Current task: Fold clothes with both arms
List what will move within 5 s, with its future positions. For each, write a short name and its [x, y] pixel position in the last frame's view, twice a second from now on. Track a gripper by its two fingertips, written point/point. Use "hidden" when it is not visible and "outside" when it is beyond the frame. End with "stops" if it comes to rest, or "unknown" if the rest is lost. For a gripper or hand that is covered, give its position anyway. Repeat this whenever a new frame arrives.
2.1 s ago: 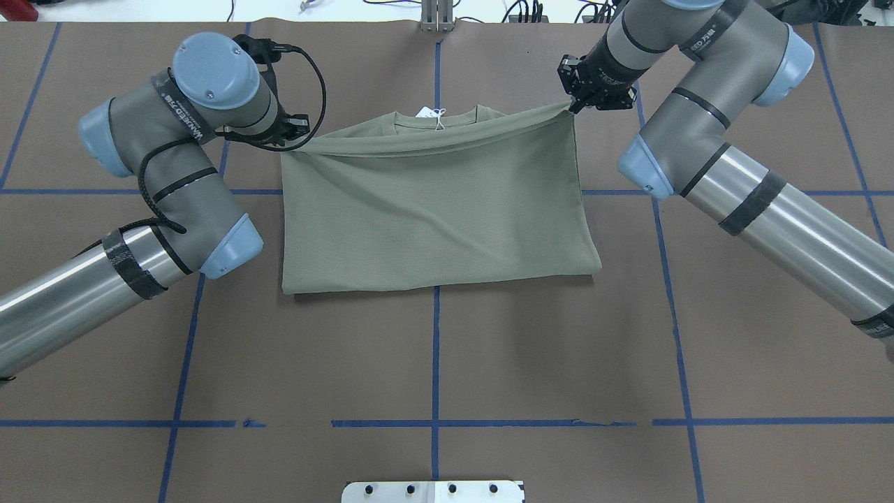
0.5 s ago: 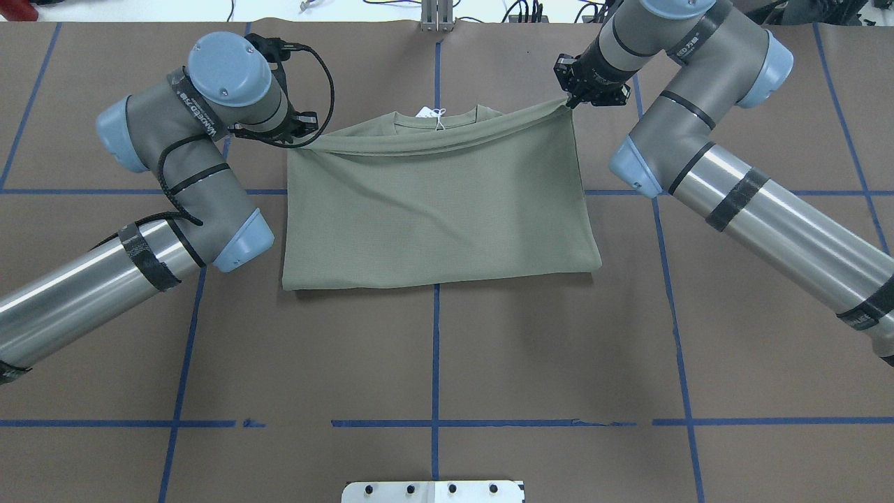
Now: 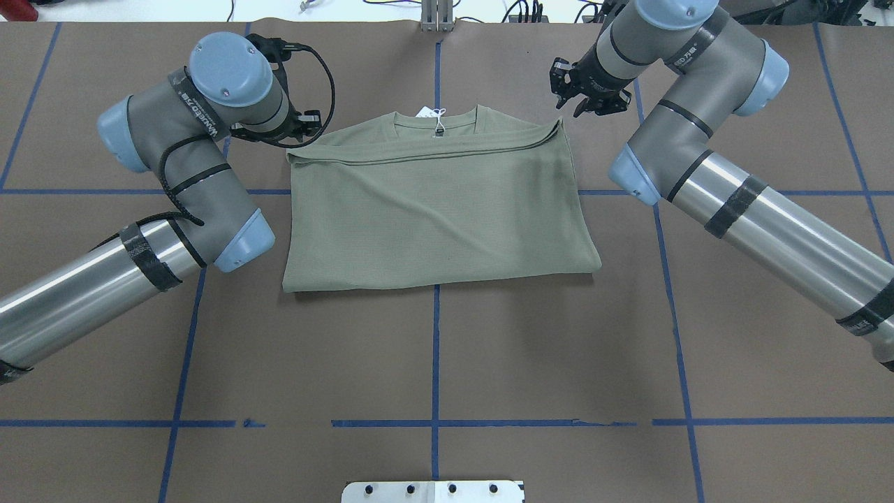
olive green T-shirt: [439, 205] [439, 205] [439, 205] [439, 205] [439, 205] [439, 205] [438, 205] [446, 218] [496, 274] [552, 360] [555, 363]
robot's left gripper: [280, 138]/[298, 137] [267, 135]/[315, 131] [268, 126]/[323, 122] [258, 136]/[314, 131] [257, 137]/[314, 132] [258, 137]/[315, 132] [258, 138]/[315, 134] [258, 138]/[315, 133] [258, 141]/[314, 135] [261, 144]/[318, 138] [274, 161]/[331, 156]
robot's right gripper: [560, 108]/[573, 114] [551, 106]/[588, 123] [559, 162]/[604, 180] [574, 229]/[620, 243] [569, 252]/[615, 264] [577, 261]/[599, 267] [585, 267]/[586, 267] [601, 301]/[602, 301] [630, 398]/[631, 398] outside outside

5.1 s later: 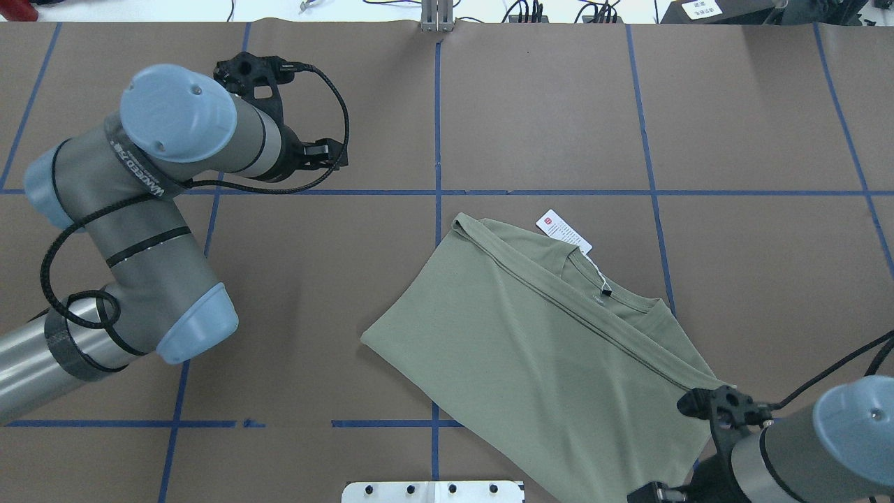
olive green T-shirt: [555, 363] [555, 363] [555, 363] [555, 363] [555, 363] [555, 360] [524, 328] [489, 294] [451, 252] [447, 236] [444, 231]
robot's left gripper: [281, 173]/[337, 168] [340, 301]/[393, 287] [352, 355]/[401, 332] [352, 354]/[398, 332] [371, 348]/[389, 340] [378, 325]/[380, 323] [375, 251]/[377, 249] [344, 174]/[347, 173] [355, 121]/[358, 120] [378, 96]/[381, 96] [360, 92]/[389, 89]
robot's right gripper: outside [631, 339]/[685, 361] [615, 286]/[666, 312] [610, 281]/[661, 306] [610, 277]/[661, 303] [614, 270]/[664, 297] [616, 267]/[665, 293] [616, 264]/[665, 291] [614, 263]/[663, 290] [611, 262]/[660, 288] [606, 257]/[655, 283]

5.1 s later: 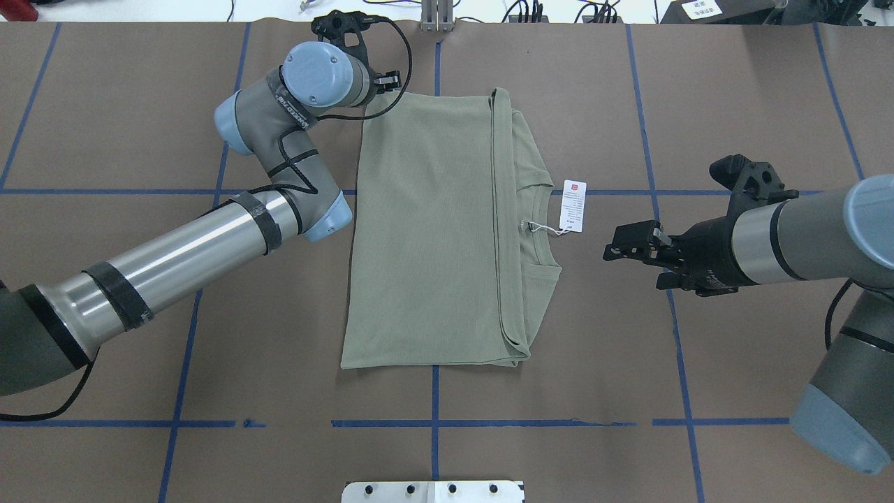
robot's left gripper: [357, 89]/[389, 85] [325, 90]/[371, 86] [285, 115]/[338, 114] [263, 158]/[322, 158] [265, 179]/[323, 178] [271, 197]/[328, 196] [271, 200]/[329, 199] [272, 201]/[329, 199] [276, 208]/[333, 207] [280, 213]/[337, 212] [284, 214]/[341, 212]
robot's right gripper: [603, 255]/[652, 281] [589, 249]/[639, 269] [538, 247]/[593, 253] [489, 279]/[540, 274] [485, 321]/[535, 309] [495, 331]/[546, 319] [496, 338]/[547, 325] [504, 341]/[554, 328] [518, 345]/[569, 332] [527, 344]/[578, 331] [548, 336]/[599, 324]

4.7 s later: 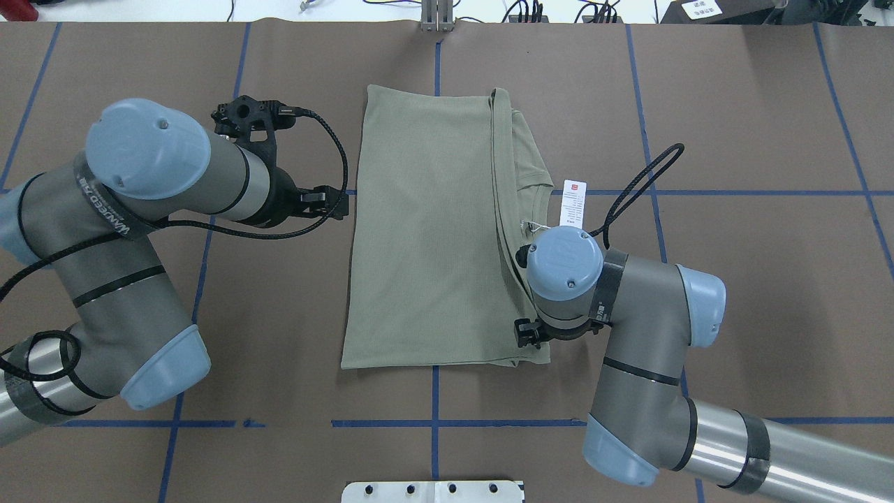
robot's left gripper: [282, 214]/[339, 212] [284, 214]/[341, 212] [283, 214]/[340, 213] [282, 214]/[338, 213] [282, 214]/[338, 213] [281, 214]/[337, 213] [282, 214]/[338, 214] [284, 214]/[340, 213] [287, 212]/[344, 212] [288, 207]/[345, 207] [285, 194]/[343, 192]
robot's right gripper: [537, 343]/[588, 330] [545, 330]/[597, 318] [532, 298]/[585, 284] [508, 259]/[557, 246] [511, 244]/[558, 231] [512, 245]/[559, 232] [516, 245]/[563, 232] [537, 236]/[584, 224] [562, 222]/[609, 209] [528, 195]/[575, 183] [502, 165]/[547, 153]

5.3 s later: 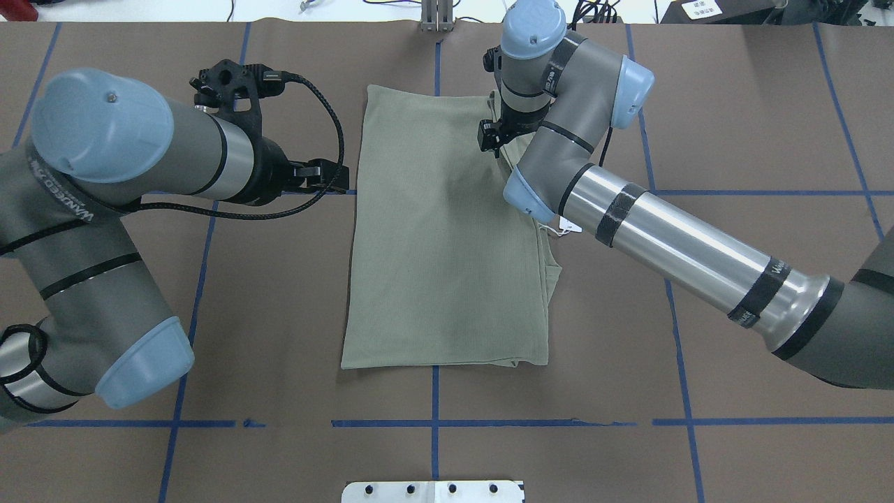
robot's left gripper: [283, 187]/[342, 186] [282, 183]/[341, 182] [282, 183]/[341, 181] [282, 184]/[341, 182] [282, 185]/[341, 183] [274, 223]/[328, 212] [294, 313]/[343, 295] [332, 362]/[383, 343] [333, 356]/[383, 338] [334, 357]/[380, 340] [349, 353]/[370, 345]
robot's right gripper: [498, 156]/[543, 144] [499, 159]/[543, 147] [504, 157]/[547, 145] [530, 144]/[574, 131] [527, 137]/[571, 124] [531, 149]/[578, 142] [555, 206]/[606, 205] [564, 249]/[617, 251] stops

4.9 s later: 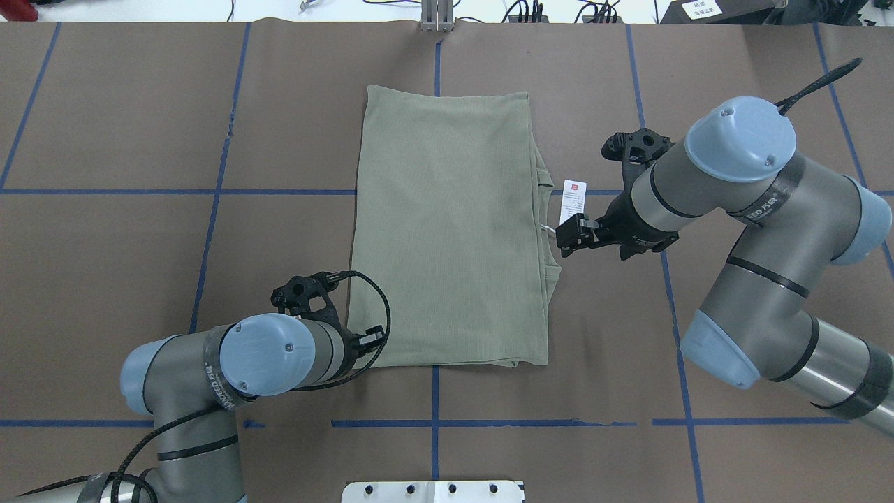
olive green T-shirt: [450, 231] [450, 231] [450, 231] [450, 235] [451, 238] [451, 240] [451, 241] [451, 242] [451, 242] [450, 242] [444, 260]
robot's left gripper: [346, 353]/[372, 344] [359, 351]/[363, 350] [367, 354]/[369, 353] [369, 357]/[372, 356] [371, 363]/[374, 362] [373, 365]/[375, 364] [373, 365]/[376, 364] [373, 365]/[376, 364] [373, 365]/[376, 364] [374, 365]/[376, 364] [370, 395]/[373, 395]
robot's right gripper: [563, 253]/[617, 255] [564, 253]/[617, 256] [546, 273]/[601, 279] [512, 315]/[565, 335] [503, 343]/[553, 369] [509, 349]/[557, 374] [508, 353]/[556, 377] [506, 354]/[552, 377] [515, 364]/[524, 368] [513, 362]/[515, 363] [514, 371]/[517, 372]

